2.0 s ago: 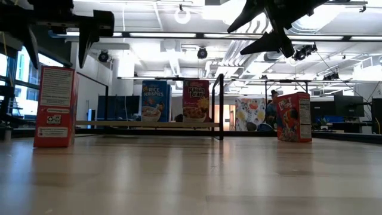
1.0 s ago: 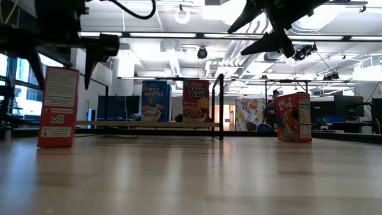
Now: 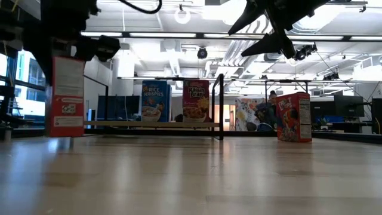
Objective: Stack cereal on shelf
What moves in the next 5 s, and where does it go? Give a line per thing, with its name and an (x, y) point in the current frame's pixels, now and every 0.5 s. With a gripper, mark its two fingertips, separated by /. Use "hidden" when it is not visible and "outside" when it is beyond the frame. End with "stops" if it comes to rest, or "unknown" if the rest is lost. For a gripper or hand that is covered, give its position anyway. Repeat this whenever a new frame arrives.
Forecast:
red Froot Loops cereal box: (66, 97) (107, 63) (114, 88) (118, 98) (120, 99) (120, 100) (120, 100) (122, 102) (126, 102) stops
robot's left gripper: (75, 85)/(55, 84) (114, 57)/(105, 57) (121, 80)/(118, 80) (126, 92)/(123, 92) (124, 92)/(121, 93) (126, 92)/(123, 92) (126, 92)/(122, 92) (129, 92)/(124, 92) (140, 70)/(139, 71) (150, 19)/(154, 12) outside
robot's right gripper: (229, 34)/(241, 54) (229, 35)/(241, 54) (230, 36)/(242, 55) (230, 36)/(242, 55) (230, 36)/(242, 55) (230, 36)/(242, 55) (230, 36)/(242, 55) (230, 36)/(242, 55) (230, 36)/(242, 55) (232, 42)/(245, 57) (266, 60)/(281, 64)

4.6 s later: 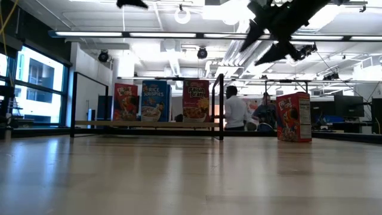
red Froot Loops cereal box: (294, 117) (294, 117) (294, 117) (294, 117) (292, 114) (282, 70) (254, 26) (230, 7) (226, 4) (222, 1) (220, 0)
robot's left gripper: (149, 9)/(153, 0) outside outside outside outside outside outside (207, 9)/outside (211, 19)/outside (215, 15)/outside (218, 10)/outside
robot's right gripper: (239, 51)/(252, 64) (276, 64)/(291, 66) (279, 86)/(296, 87) (282, 102)/(299, 103) (286, 107)/(295, 107) (278, 61)/(282, 67) (255, 5)/(255, 16) outside/(238, 2) outside outside outside

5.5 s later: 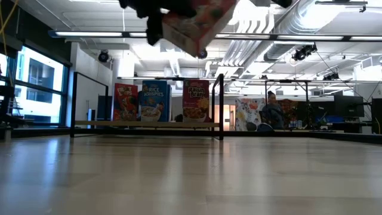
red Froot Loops cereal box: (126, 102) (126, 102) (127, 102) (128, 103) (129, 103) (130, 103) (130, 103) (138, 103) stops
red Froot Loops cereal box: (200, 18) (130, 40) (126, 62) (122, 84) (120, 97) (114, 99) (112, 99) (121, 99) (122, 96) (131, 83) (130, 87)
wooden shelf with black metal frame: (147, 109) (147, 109) (148, 109) (149, 109) (150, 109) (151, 109) (152, 109) (161, 109) stops
blue Rice Krispies cereal box: (155, 101) (155, 101) (156, 101) (157, 101) (158, 101) (159, 101) (159, 101) (168, 101) stops
purple Raisin Bran cereal box: (196, 101) (196, 101) (197, 101) (198, 101) (199, 101) (200, 101) (201, 101) (209, 101) stops
robot's left gripper: (192, 30)/(193, 16) (126, 46)/(131, 38) (106, 83)/(113, 81) (110, 96)/(118, 95) (112, 101)/(120, 100) (111, 102)/(123, 101) (112, 101)/(124, 99) (122, 87)/(134, 87) (127, 85)/(133, 84) (138, 69)/(144, 69) (134, 80)/(140, 79)
robot's right gripper: outside outside/(256, 9) outside/(255, 12) stops

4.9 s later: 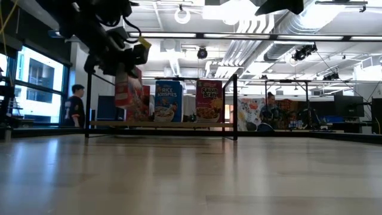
red Froot Loops cereal box: (129, 86) (132, 91) (131, 96) (135, 98) stops
robot's left gripper: (131, 77)/(138, 75) (137, 79)/(144, 79) (135, 84)/(142, 85) (136, 86)/(146, 87) (135, 78)/(147, 80) (135, 52)/(146, 51) (152, 52)/(152, 52) (151, 73)/(151, 73) (140, 85)/(140, 85) (143, 86)/(143, 86) (141, 91)/(141, 91)

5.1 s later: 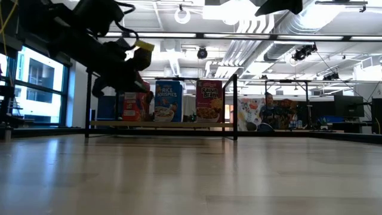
red Froot Loops cereal box: (136, 99) (136, 99) (132, 100) (129, 100) stops
robot's left gripper: (148, 90)/(148, 90) (151, 89)/(151, 89) (140, 94)/(140, 94) (133, 97)/(133, 97) (126, 93)/(126, 93) (127, 90)/(127, 90) (117, 80)/(117, 80) (125, 94)/(125, 94) (117, 91)/(117, 91) (115, 92)/(115, 92) (119, 92)/(119, 92)
robot's right gripper: outside/(255, 15) outside/(257, 18) outside/(257, 18) (247, 3)/(256, 22) (245, 6)/(254, 24) stops

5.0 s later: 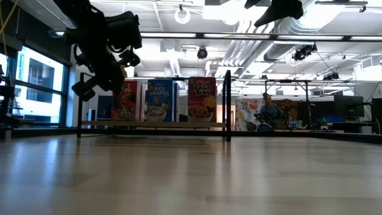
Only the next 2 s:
robot's left gripper: (119, 92)/(119, 92) (119, 72)/(119, 72) outside outside (89, 14)/(89, 14)
robot's right gripper: (245, 9)/(255, 25) (244, 7)/(254, 24) outside/(241, 11) (242, 0)/(243, 1) (250, 5)/(250, 5)

